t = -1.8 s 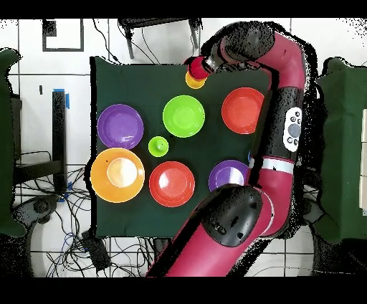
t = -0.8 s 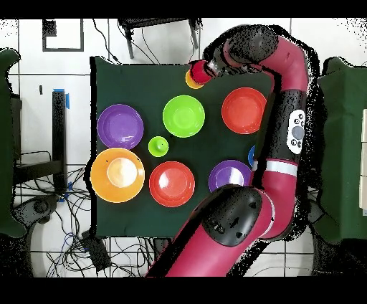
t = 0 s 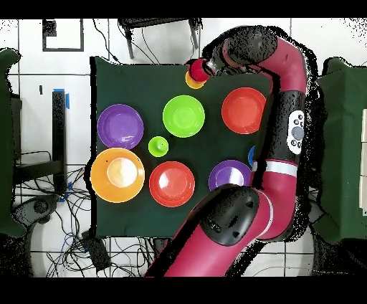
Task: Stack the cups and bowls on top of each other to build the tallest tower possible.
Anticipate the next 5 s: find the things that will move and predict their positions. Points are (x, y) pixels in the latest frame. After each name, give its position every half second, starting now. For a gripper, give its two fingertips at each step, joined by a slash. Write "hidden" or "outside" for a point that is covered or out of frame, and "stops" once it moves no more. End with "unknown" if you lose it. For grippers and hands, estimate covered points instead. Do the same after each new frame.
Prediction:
gripper: (204, 64)/(204, 64) (202, 62)/(202, 62) (201, 62)/(201, 62) (198, 67)/(205, 58) (198, 67)/(205, 58) (197, 65)/(204, 56) (203, 49)/(211, 38) (209, 32)/(220, 21) (211, 41)/(224, 30) (219, 81)/(233, 70) (259, 113)/(274, 105)

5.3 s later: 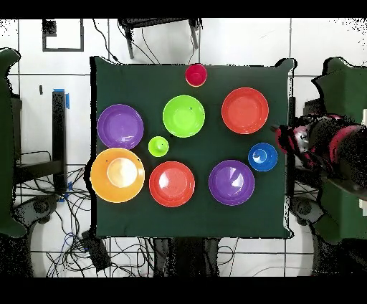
gripper: (279, 123)/(294, 116) (327, 154)/(342, 151) (321, 172)/(333, 168) (300, 168)/(310, 164) (282, 162)/(292, 158) (273, 159)/(282, 155) (267, 157)/(275, 153) (263, 151)/(271, 146) (260, 146)/(269, 141) (265, 142)/(274, 138) (272, 140)/(281, 135)

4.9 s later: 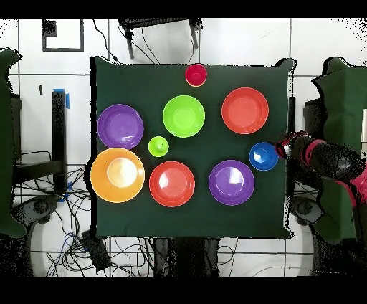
gripper: (271, 140)/(280, 135) (272, 139)/(281, 134) (268, 139)/(277, 134) (265, 140)/(274, 135) (259, 141)/(267, 136) (256, 143)/(264, 138) (259, 142)/(267, 137) (270, 139)/(279, 134) (278, 137)/(288, 132) (279, 143)/(288, 138) (273, 144)/(282, 140)

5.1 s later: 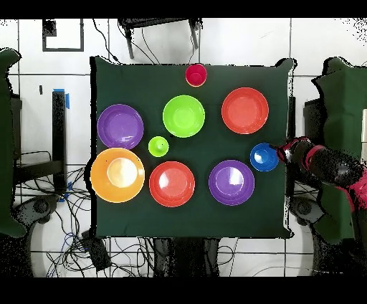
gripper: (272, 144)/(281, 139) (269, 143)/(277, 138) (267, 143)/(276, 138) (267, 147)/(276, 143) (268, 153)/(277, 148) (268, 156)/(276, 151) (270, 153)/(271, 152) (271, 152)/(271, 152) (273, 154)/(273, 154) (281, 152)/(281, 152) (270, 147)/(270, 147)

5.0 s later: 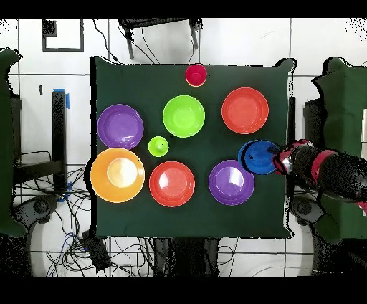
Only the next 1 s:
small blue bowl: (261, 157) (223, 147) (186, 130)
gripper: (271, 148)/(271, 148) (236, 137)/(236, 137) (195, 120)/(195, 120)

